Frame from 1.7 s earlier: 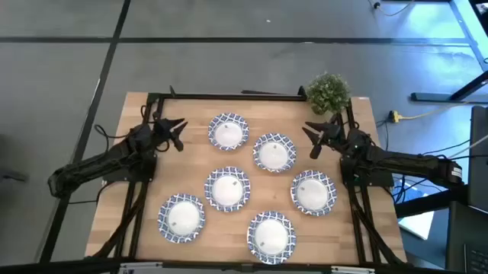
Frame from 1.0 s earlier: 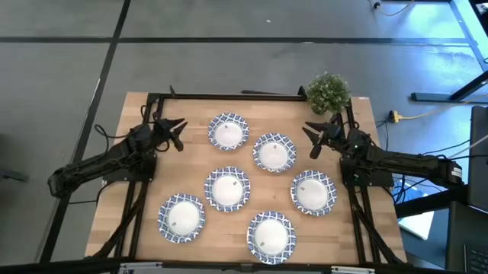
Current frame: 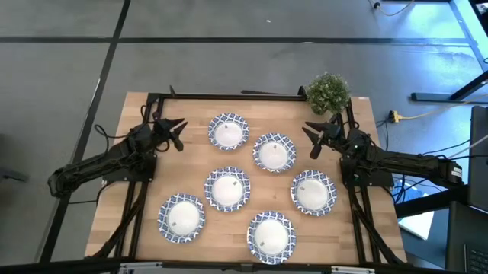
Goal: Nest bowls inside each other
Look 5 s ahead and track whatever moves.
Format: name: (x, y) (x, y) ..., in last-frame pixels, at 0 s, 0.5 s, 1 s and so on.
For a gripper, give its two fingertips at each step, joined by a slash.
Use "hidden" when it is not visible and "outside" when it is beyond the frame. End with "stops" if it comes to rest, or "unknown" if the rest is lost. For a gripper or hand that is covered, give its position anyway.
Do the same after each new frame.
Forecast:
robot's right gripper: (302, 127)/(305, 122) (302, 127)/(305, 122) (302, 127)/(305, 122) (302, 127)/(305, 122) (299, 133)/(301, 128) (290, 125)/(293, 119) (287, 122)/(289, 117) (287, 126)/(288, 121) (289, 135)/(291, 130) (293, 143)/(295, 140) (294, 151)/(296, 148)

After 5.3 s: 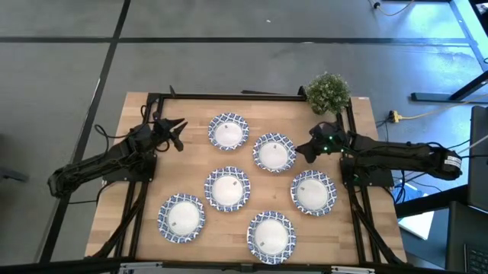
blue patterned white bowl: (274, 152) (274, 152) (274, 152) (271, 153) (272, 156) (269, 155) (260, 153) (253, 158) (245, 172) (237, 184) (234, 187)
robot's right gripper: (295, 150)/(297, 148) (297, 149)/(299, 147) (295, 150)/(297, 148) (290, 150)/(292, 148) (289, 150)/(290, 150) (288, 150)/(288, 150) (278, 148)/(278, 148) (271, 150)/(271, 150) (263, 162)/(263, 161) (248, 176)/(248, 176) (242, 177)/(242, 177)

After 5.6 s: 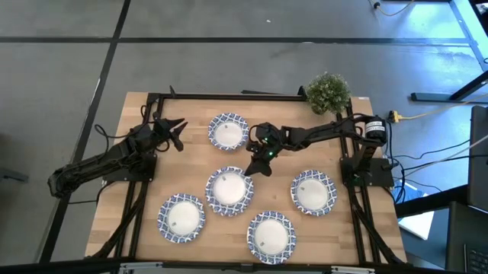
blue patterned white bowl: (228, 190) (227, 191) (227, 193) (227, 193) (229, 197) (230, 200) stops

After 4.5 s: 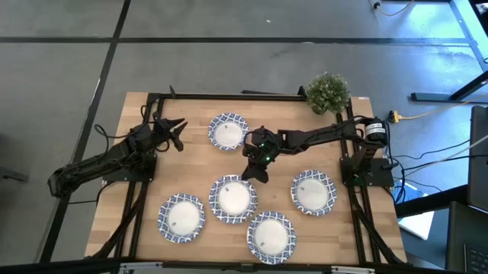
robot's right gripper: (242, 180)/(242, 178) (244, 177)/(244, 174) (243, 162)/(243, 160) (238, 135)/(239, 134) (247, 122)/(248, 122) (249, 128)/(250, 128) (248, 129)/(249, 128) (253, 132)/(254, 132) (250, 130)/(251, 130) (249, 128)/(250, 128) (249, 132)/(250, 132)

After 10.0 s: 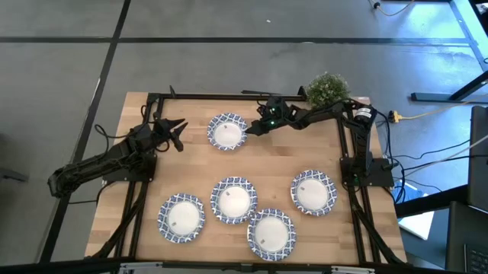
blue patterned white bowl: (227, 132) (226, 132) (222, 132) (220, 132) (220, 132) (219, 133) (218, 134) (217, 136) (216, 141) (223, 153) (230, 165)
robot's right gripper: (245, 133)/(248, 131) (244, 132)/(248, 131) (238, 131)/(241, 130) (238, 130)/(239, 130) (239, 133)/(241, 132) (235, 137)/(239, 136) (234, 138)/(235, 137) (233, 141)/(233, 141) (235, 134)/(235, 134) (242, 142)/(242, 142) (251, 154)/(251, 154)

